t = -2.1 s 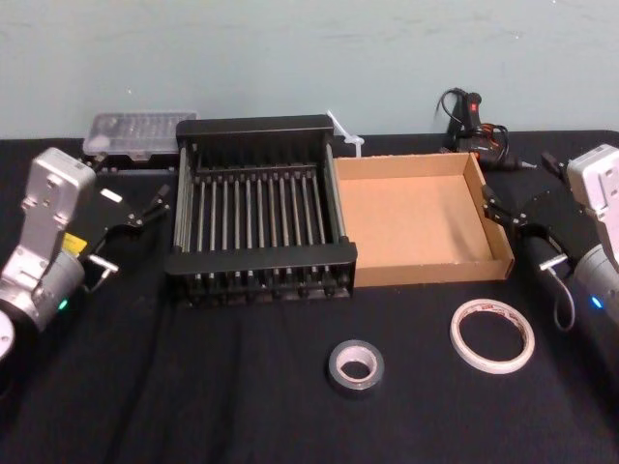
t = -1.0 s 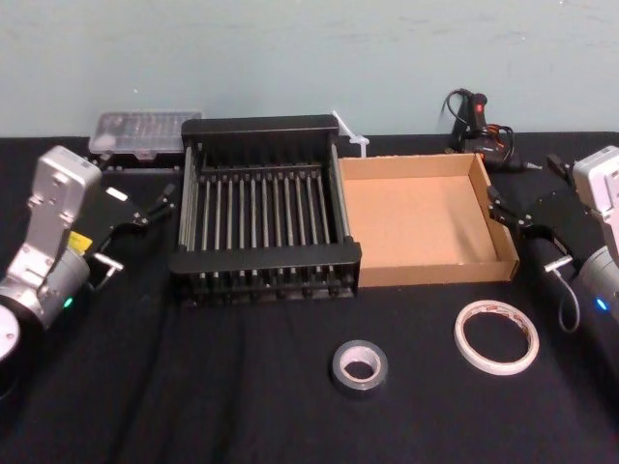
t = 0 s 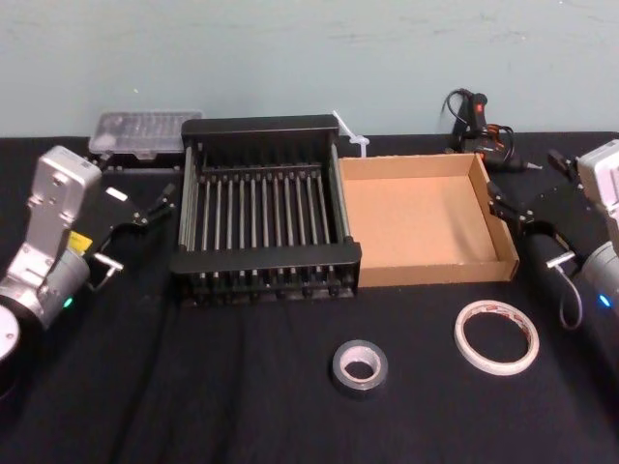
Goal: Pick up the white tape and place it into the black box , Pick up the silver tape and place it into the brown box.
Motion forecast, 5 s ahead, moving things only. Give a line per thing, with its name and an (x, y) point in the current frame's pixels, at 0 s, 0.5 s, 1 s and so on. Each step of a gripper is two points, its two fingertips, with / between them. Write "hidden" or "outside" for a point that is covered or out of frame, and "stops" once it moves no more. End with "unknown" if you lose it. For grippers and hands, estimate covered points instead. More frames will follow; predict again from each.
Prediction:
robot's right gripper: (495, 184)/(552, 156) (502, 189)/(559, 161) (522, 215)/(580, 189) (526, 271)/(580, 247) (511, 306)/(561, 284) (501, 322)/(549, 302) (495, 325)/(542, 305) (489, 329)/(535, 307) (487, 333)/(533, 312) stops

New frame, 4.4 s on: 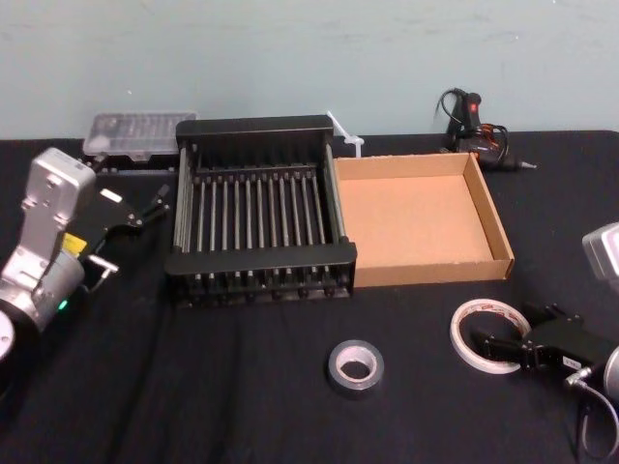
white tape roll: (494, 336) (494, 336) (494, 336) (494, 337) (490, 341) (487, 344) (486, 339) (487, 320) (481, 281) (457, 249) (424, 229)
robot's right gripper: (486, 335)/(532, 313) (487, 333)/(533, 312) (487, 333)/(533, 312) (496, 328)/(523, 316) (509, 325)/(515, 322) (510, 324)/(515, 322) (509, 323)/(514, 321) (511, 297)/(517, 294) (510, 259)/(515, 257) (486, 225)/(492, 222) (455, 198)/(460, 196)

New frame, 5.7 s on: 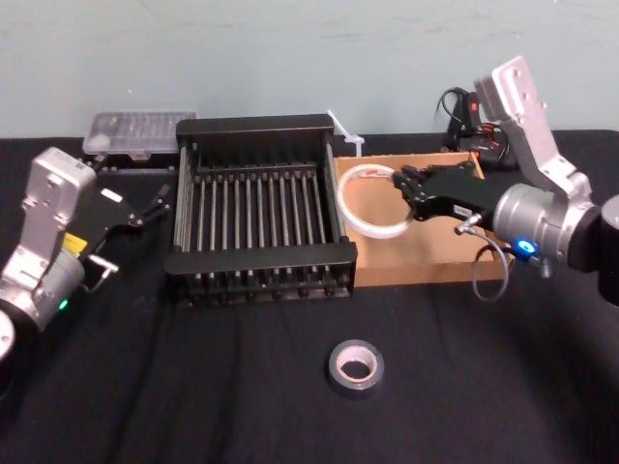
white tape roll: (376, 201) (342, 195) (316, 196) (307, 208) (302, 222) (297, 236) (298, 244) stops
robot's right gripper: (403, 178)/(408, 175) (368, 170)/(373, 167) (342, 172)/(347, 169) (328, 173)/(333, 169) (329, 171)/(333, 168) (322, 175)/(337, 165) (311, 181)/(346, 159) (313, 182)/(357, 154) (358, 193)/(404, 166) (383, 268)/(427, 237) (365, 333)/(403, 293)

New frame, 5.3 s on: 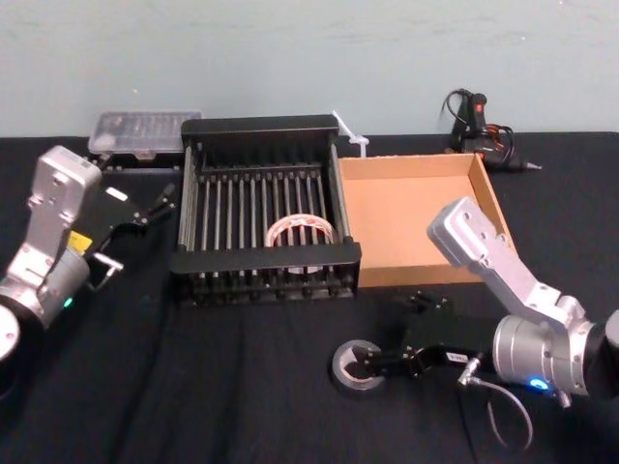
silver tape roll: (358, 368) (358, 368) (358, 368) (358, 368) (358, 368) (356, 367) (358, 364) (361, 361) (386, 316) (421, 248) (435, 223)
robot's right gripper: (359, 351)/(396, 308) (356, 359)/(392, 317) (352, 360)/(388, 318) (352, 363)/(387, 322) (352, 363)/(388, 322) (357, 357)/(382, 327) (368, 346)/(376, 337) (370, 343)/(376, 336) (397, 301)/(404, 294) (436, 234)/(444, 229) (453, 203)/(462, 200)

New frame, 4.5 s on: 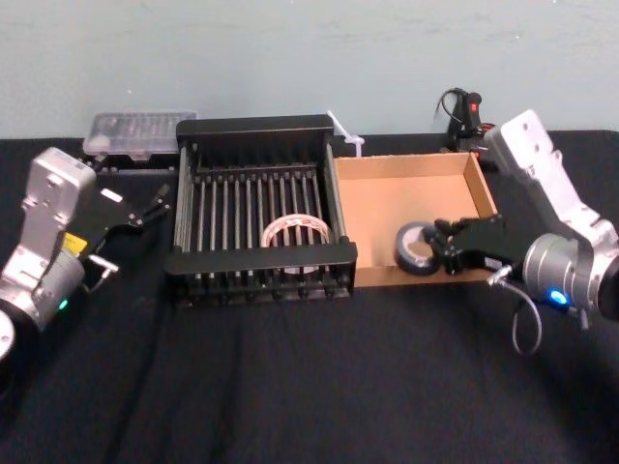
silver tape roll: (421, 248) (435, 223) (439, 220) (436, 232) (434, 237) stops
robot's right gripper: (436, 234)/(444, 229) (453, 203)/(462, 200) (454, 202)/(462, 198) (444, 204)/(467, 195) (433, 209)/(478, 191) (436, 197)/(488, 175) (473, 182)/(534, 158) (501, 219)/(564, 198) stops

